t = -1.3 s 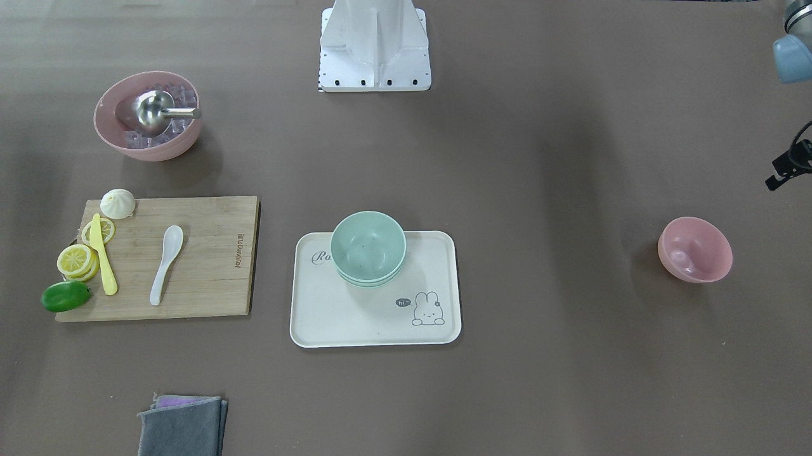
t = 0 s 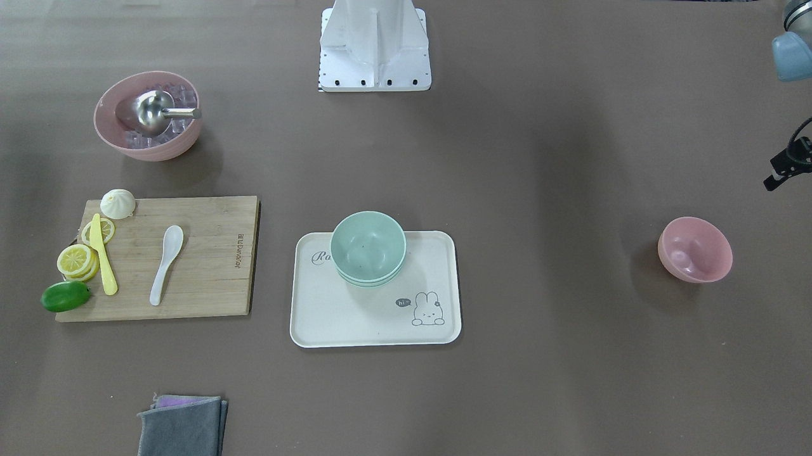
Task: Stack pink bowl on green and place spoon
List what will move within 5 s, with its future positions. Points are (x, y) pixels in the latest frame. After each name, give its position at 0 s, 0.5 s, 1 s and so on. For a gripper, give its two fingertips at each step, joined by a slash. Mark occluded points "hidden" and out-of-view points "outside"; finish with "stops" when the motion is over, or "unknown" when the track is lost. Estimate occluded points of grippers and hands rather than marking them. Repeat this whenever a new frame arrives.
small pink bowl: (695, 250) (695, 250) (695, 250) (695, 250) (695, 250) (695, 250) (695, 250) (695, 250) (695, 250) (690, 254) (676, 265)
robot's left gripper: outside/(770, 187) (811, 190)/(767, 186) (811, 192)/(766, 187) (810, 192)/(765, 187) (798, 205)/(753, 199) (793, 239)/(748, 234) (776, 252)/(732, 247) (770, 261)/(726, 257) (761, 264)/(719, 262) (740, 260)/(713, 258) (716, 263)/(714, 263)
robot's right gripper: outside outside outside outside (4, 235)/outside (126, 241)/(76, 245) (171, 242)/(124, 243) (191, 255)/(145, 255) (189, 259)/(155, 258) (171, 260)/(170, 260) (161, 263)/(160, 263)

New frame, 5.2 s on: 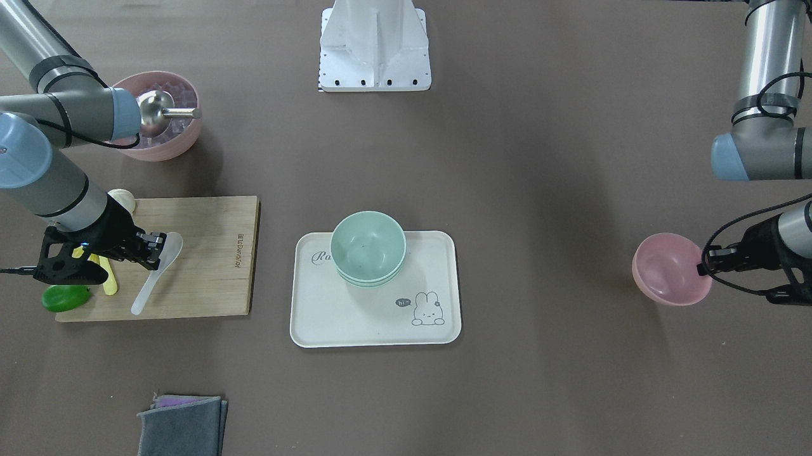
small pink bowl: (671, 269) (535, 267) (404, 263) (369, 236) stops
white spoon: (159, 270) (153, 274) (151, 277) (202, 271) (265, 270) (329, 268) (365, 266) stops
robot's left gripper: (703, 269)/(701, 268) (575, 276)/(573, 276) (441, 258)/(439, 259) (406, 231)/(404, 231) (420, 222)/(388, 222) (505, 222)/(460, 219) (541, 227)/(495, 224) (597, 238)/(552, 235) (756, 240)/(709, 229) outside/(785, 226) outside/(790, 222)
robot's right gripper: (158, 266)/(157, 266) (143, 275)/(142, 275) (150, 275)/(148, 275) (199, 271)/(197, 270) (282, 265)/(281, 265) (368, 253)/(367, 253) (352, 238)/(317, 236) (171, 264)/(125, 261) outside outside outside

